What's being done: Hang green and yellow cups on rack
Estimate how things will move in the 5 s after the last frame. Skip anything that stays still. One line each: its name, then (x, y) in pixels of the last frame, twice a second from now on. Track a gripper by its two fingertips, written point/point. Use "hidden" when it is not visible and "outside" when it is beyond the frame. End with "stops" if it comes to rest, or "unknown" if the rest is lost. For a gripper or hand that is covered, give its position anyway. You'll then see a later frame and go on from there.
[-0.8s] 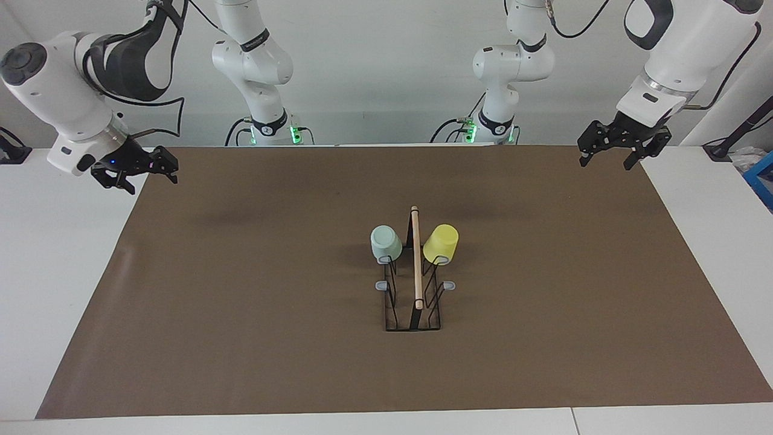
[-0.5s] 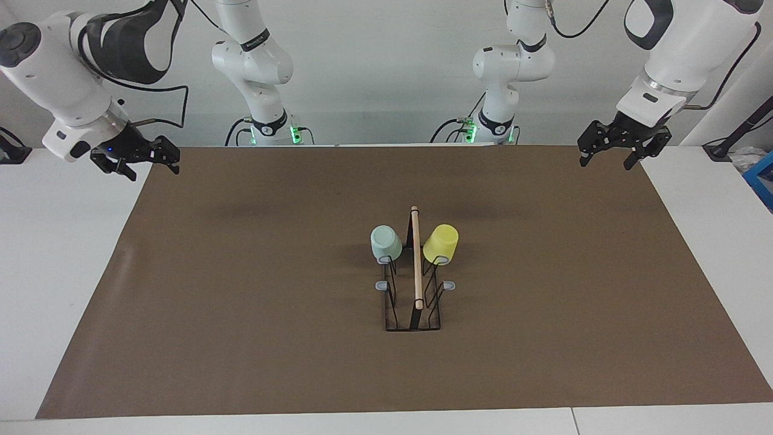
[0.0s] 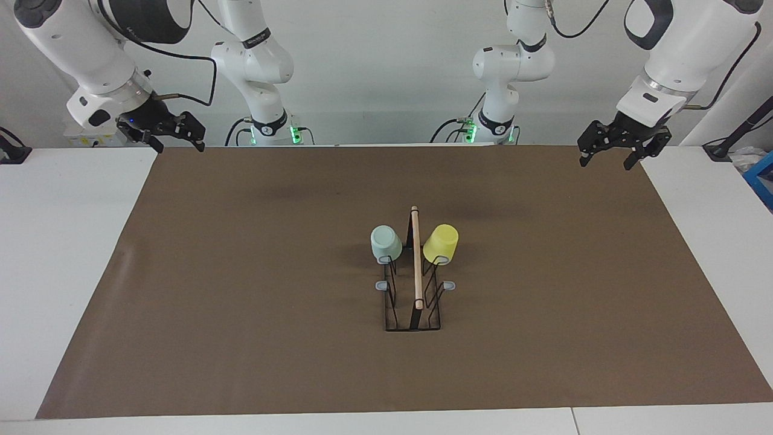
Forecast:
robot's right gripper: (162, 151)/(201, 150) (173, 136)/(213, 133) (194, 137)/(234, 130) (184, 149)/(224, 143) (184, 152)/(224, 146) (171, 150)/(213, 146) (162, 153)/(205, 151) stops

